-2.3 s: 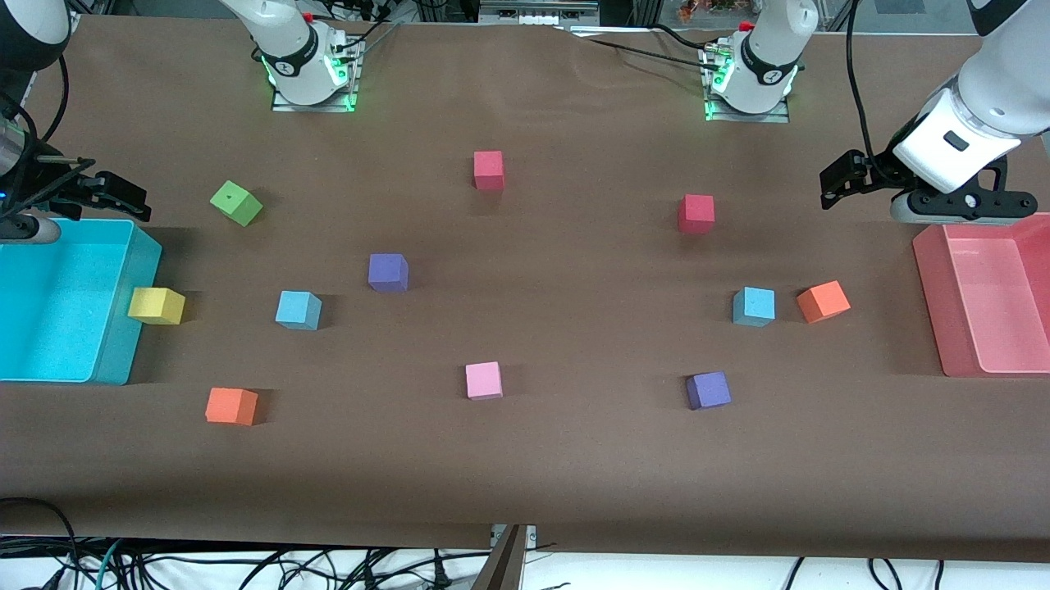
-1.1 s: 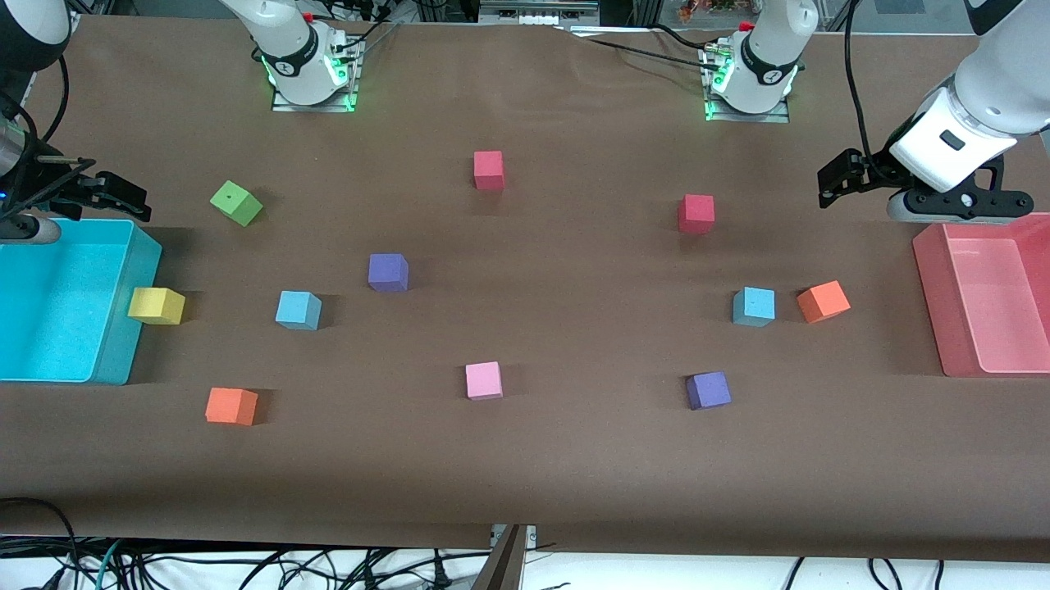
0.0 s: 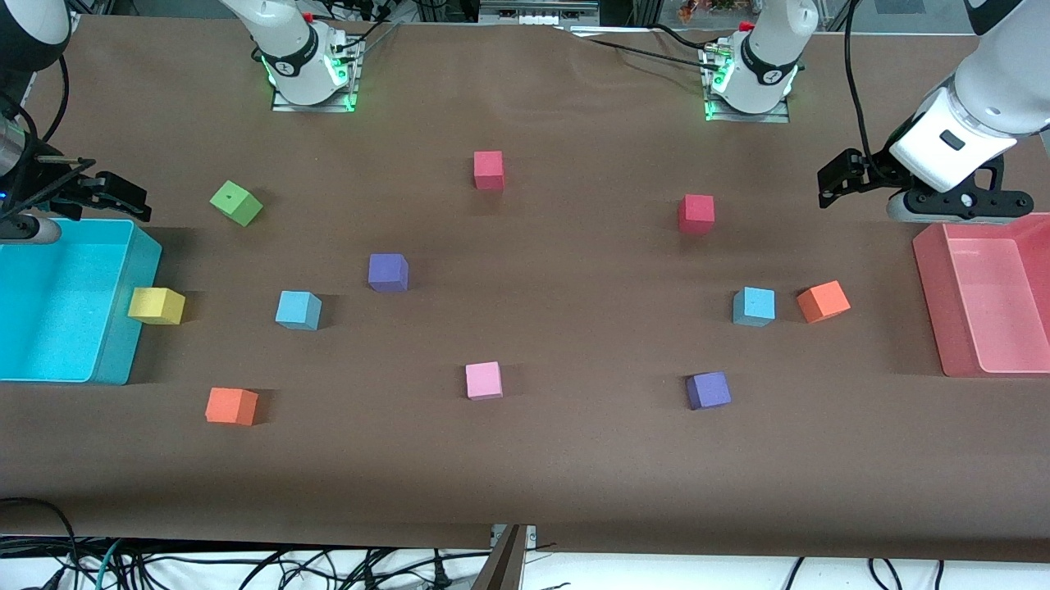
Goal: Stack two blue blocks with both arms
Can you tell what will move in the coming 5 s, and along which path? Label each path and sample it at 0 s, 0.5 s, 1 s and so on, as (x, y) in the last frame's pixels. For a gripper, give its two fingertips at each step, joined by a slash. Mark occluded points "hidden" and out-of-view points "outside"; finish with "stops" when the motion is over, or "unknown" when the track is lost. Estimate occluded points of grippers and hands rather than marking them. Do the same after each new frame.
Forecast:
robot's right gripper: (84, 215)/(147, 216) (84, 215)/(147, 216) (84, 215)/(147, 216) (84, 215)/(147, 216) (84, 215)/(147, 216) (84, 215)/(147, 216) (123, 229)/(183, 227) (214, 287)/(266, 280) (258, 311)/(303, 308) (267, 308)/(310, 306) (275, 308)/(313, 306)

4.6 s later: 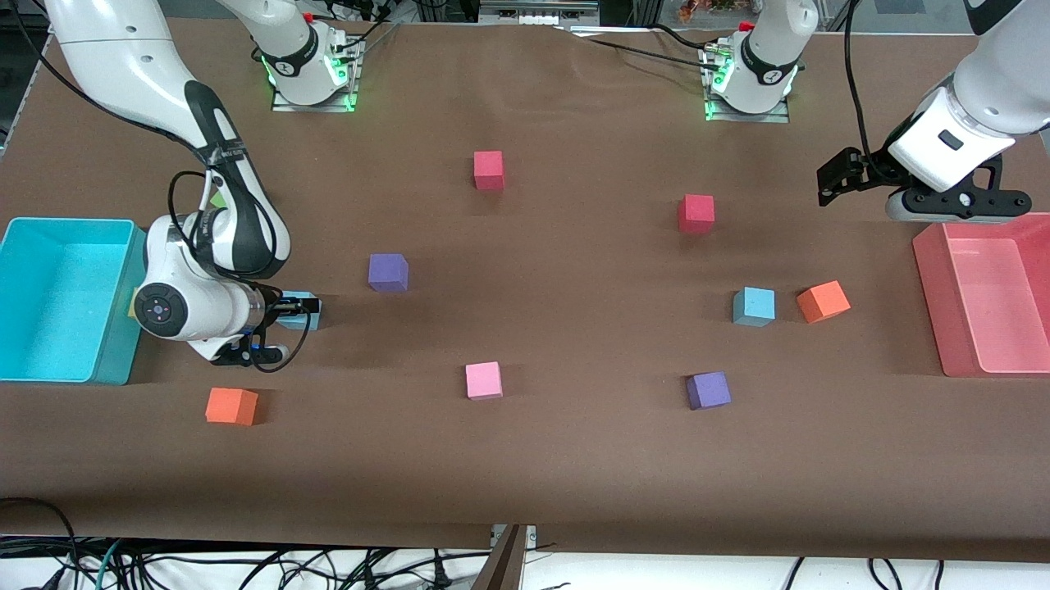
light blue block: (299, 310) (306, 314) (314, 318) (371, 313) (469, 288) (518, 275) (541, 271) stops
robot's right gripper: (268, 308)/(311, 307) (277, 307)/(312, 306) (285, 313)/(310, 312) (347, 308)/(373, 307) (454, 276)/(479, 275) (503, 264)/(527, 263) (518, 262)/(541, 260) (519, 265)/(558, 261) (516, 271)/(560, 265) (488, 285)/(528, 262) (500, 300)/(527, 263)

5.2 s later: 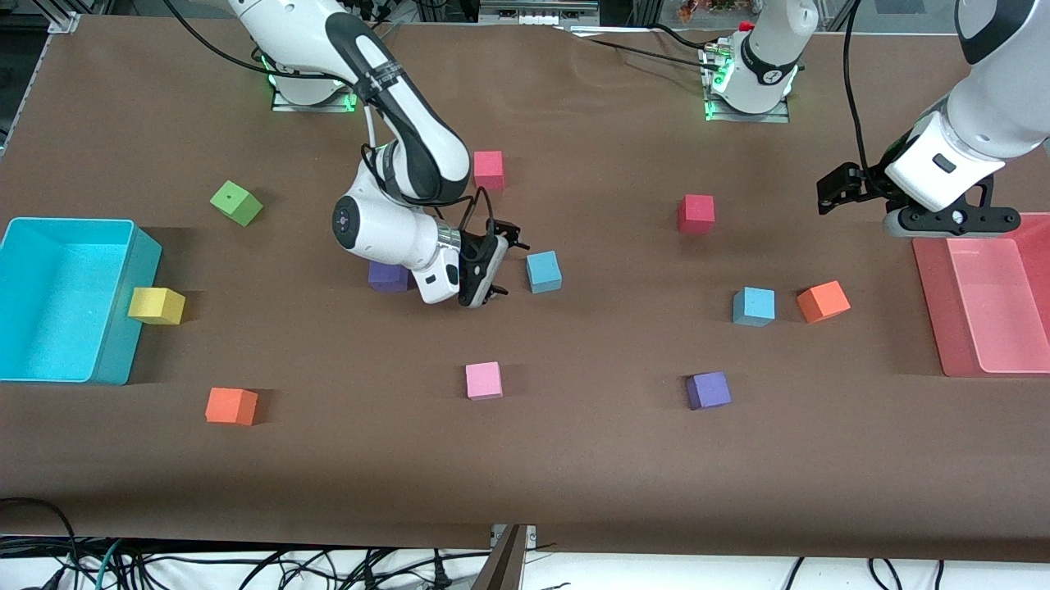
light blue block: (753, 306) (753, 306) (753, 306) (753, 306) (753, 306) (753, 306) (745, 303) (735, 298) hidden (545, 244) (543, 251)
robot's left gripper: (822, 208)/(884, 209) (791, 245)/(847, 246) (752, 278)/(800, 283) (747, 297)/(791, 305) (738, 297)/(781, 304) (736, 300)/(772, 306) (740, 305)/(766, 310) (685, 278)/(714, 279) (568, 225)/(596, 222) (532, 235)/(557, 232) (529, 248)/(553, 244)

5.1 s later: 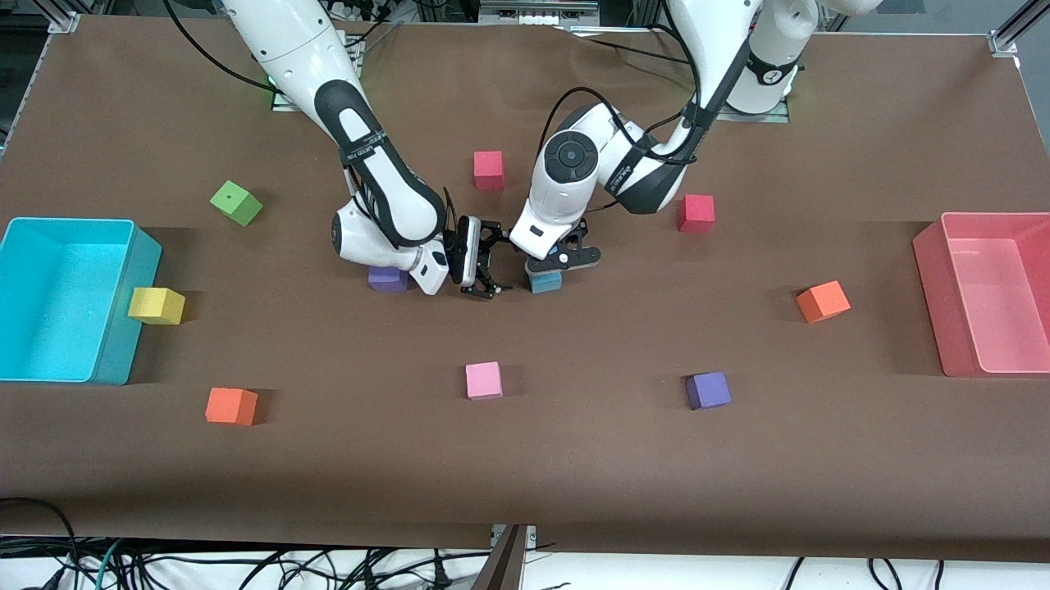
robot's left gripper: (530, 250)/(554, 246) (530, 253)/(555, 249) (530, 257)/(555, 253) (522, 257)/(559, 250) (517, 262)/(561, 255) (571, 278)/(618, 265) (686, 254)/(739, 246) (777, 230)/(838, 230) (830, 221)/(892, 223) (832, 216)/(894, 218) (853, 215)/(915, 214)
robot's right gripper: (510, 285)/(514, 244) (510, 285)/(514, 244) (510, 285)/(514, 244) (510, 286)/(514, 244) (510, 281)/(514, 239) (447, 254)/(450, 208) (264, 226)/(282, 178) (216, 237)/(265, 223) (156, 249)/(215, 254) (59, 214)/(122, 225) (68, 219)/(133, 224)

